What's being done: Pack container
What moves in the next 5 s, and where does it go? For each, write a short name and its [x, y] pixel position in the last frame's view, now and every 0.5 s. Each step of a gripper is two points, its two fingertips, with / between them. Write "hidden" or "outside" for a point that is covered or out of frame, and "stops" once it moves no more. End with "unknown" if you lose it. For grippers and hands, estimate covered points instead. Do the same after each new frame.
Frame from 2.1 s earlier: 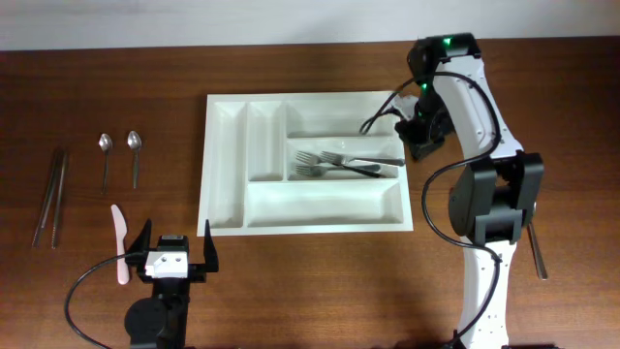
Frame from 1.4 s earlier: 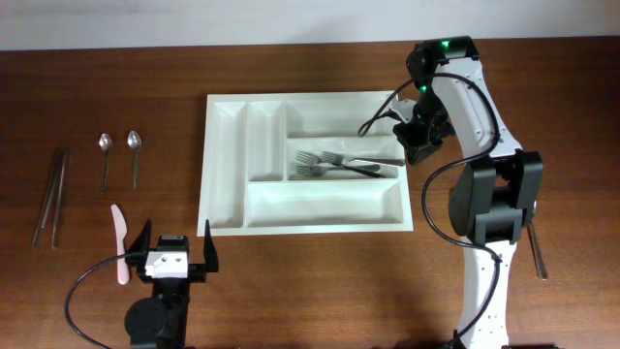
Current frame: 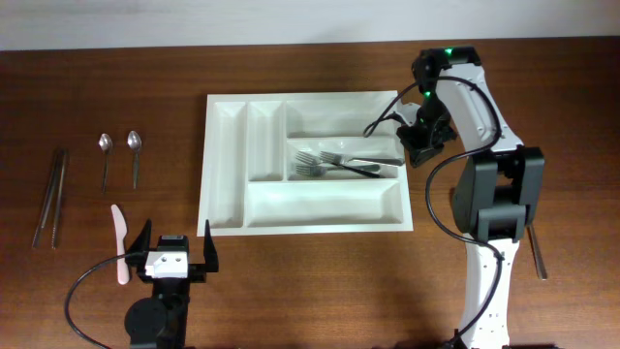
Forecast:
metal fork: [360, 160] [360, 160] [359, 160] [356, 160] [356, 158] [356, 157] [356, 156] [354, 156] [353, 156] [349, 159] [347, 161]
robot's right gripper: [415, 166]/[415, 166] [416, 165]/[416, 165] [414, 165]/[414, 165] [402, 168]/[402, 168] [402, 166]/[402, 166] [405, 162]/[405, 162] [412, 159]/[412, 159] [409, 158]/[409, 158] [401, 160]/[401, 160] stops

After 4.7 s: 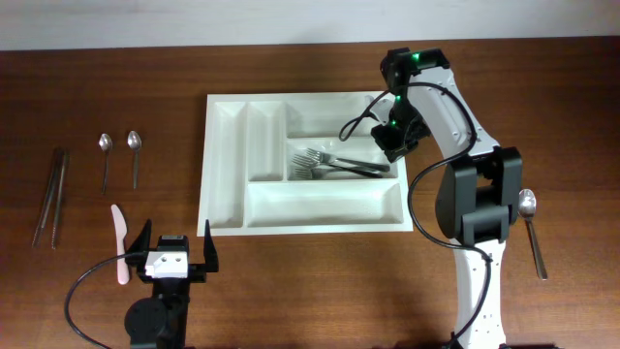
robot's right gripper: [391, 161]/[391, 161] [408, 156]/[437, 145] [484, 145]/[530, 147] [487, 190]/[537, 194] [469, 194]/[513, 197] [465, 219]/[508, 221] [455, 234]/[495, 233] [455, 219]/[498, 218] [449, 224]/[493, 222] [454, 212]/[499, 212] [451, 227]/[493, 220]

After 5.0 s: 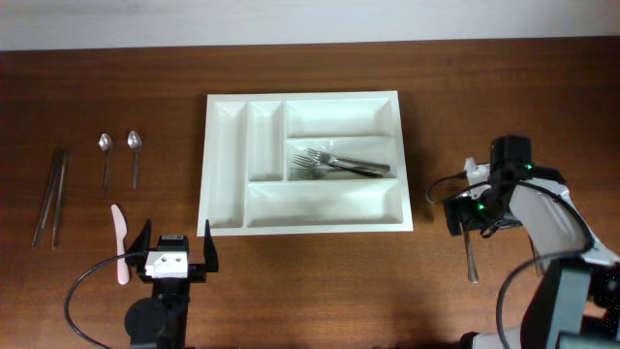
large metal spoon: [467, 233] [467, 233] [467, 233] [467, 233] [467, 233] [470, 233] [471, 234] [472, 234] [473, 230] [475, 192] [453, 146]
robot's right gripper: [451, 227]/[493, 220] [448, 229]/[489, 221] [447, 231]/[487, 222] [454, 228]/[478, 222] [462, 230]/[478, 227] [467, 231]/[479, 229] [469, 231]/[477, 230] [472, 230]/[474, 230] [473, 230]/[473, 230] [468, 204]/[468, 204] [459, 109]/[462, 108]

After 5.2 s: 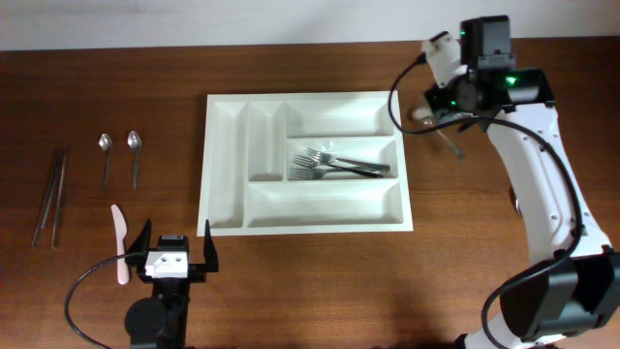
large metal spoon: [438, 131] [439, 118] [440, 116] [440, 115] [440, 115] [440, 115] [440, 115] [440, 116] [439, 114] [436, 108] [429, 92]
robot's right gripper: [440, 94]/[442, 92] [448, 96]/[451, 95] [431, 96]/[446, 88] [448, 116]/[467, 106] [431, 126]/[451, 113] [429, 125]/[449, 112] [433, 124]/[444, 117] [437, 121]/[441, 118] [439, 120]/[439, 119] [434, 113]/[434, 113] [435, 94]/[436, 94]

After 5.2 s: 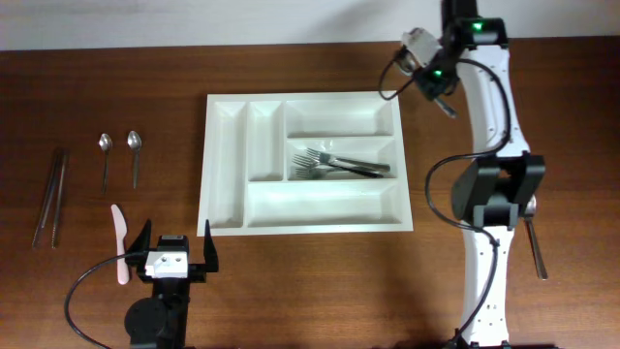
large metal spoon: [426, 84] [378, 102] [353, 111] [347, 117] [344, 124] [342, 128] stops
robot's right gripper: [420, 84]/[420, 84] [370, 106]/[370, 106] [351, 114]/[351, 114] [346, 118]/[346, 118] [347, 123]/[347, 122] [350, 127]/[353, 113] [360, 113]/[382, 80] [447, 57]/[497, 40] [469, 124]/[519, 114] [524, 189]/[573, 189] [532, 198]/[580, 192]

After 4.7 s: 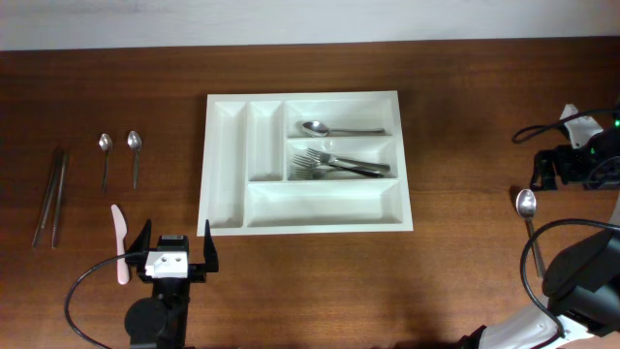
robot's right gripper: [533, 186]/[582, 184] [520, 218]/[565, 213] [512, 213]/[556, 207] [507, 213]/[549, 205] [521, 229]/[565, 223] [519, 237]/[562, 233] [514, 238]/[557, 234] [514, 236]/[556, 232] [512, 231]/[553, 229] [522, 230]/[540, 229] [527, 230]/[534, 230]

